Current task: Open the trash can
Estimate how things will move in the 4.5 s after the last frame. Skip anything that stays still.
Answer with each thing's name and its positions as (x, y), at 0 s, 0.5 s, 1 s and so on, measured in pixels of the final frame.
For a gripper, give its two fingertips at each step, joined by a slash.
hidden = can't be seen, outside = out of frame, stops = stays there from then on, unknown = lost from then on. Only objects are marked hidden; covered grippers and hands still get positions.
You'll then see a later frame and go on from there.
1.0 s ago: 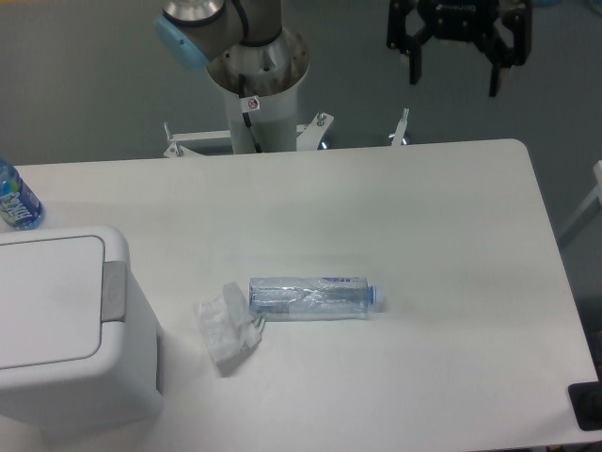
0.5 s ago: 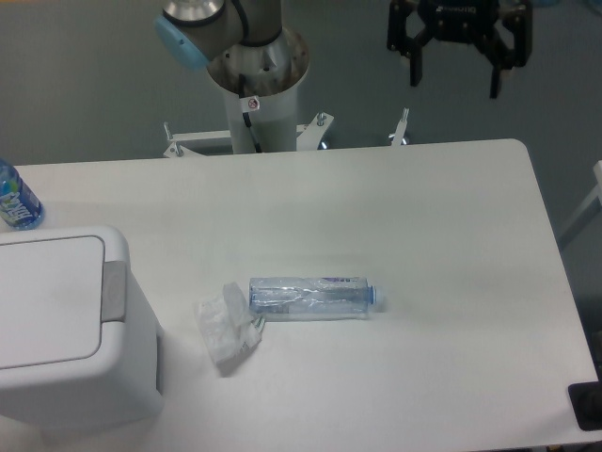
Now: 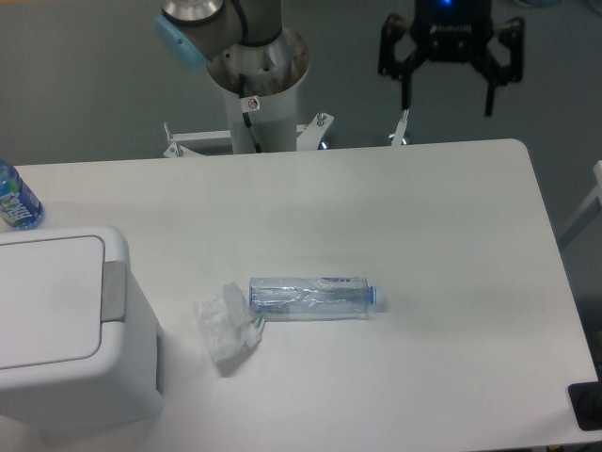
gripper: (487, 106)/(410, 100) (441, 169)/(365, 170) (363, 238)/(290, 250) (266, 276)/(190, 286) (208, 293)/(130, 302) (196, 297)/(118, 305) (197, 298)/(120, 306) (198, 298)/(122, 305) (197, 300)/(120, 307) (286, 277)/(209, 298)

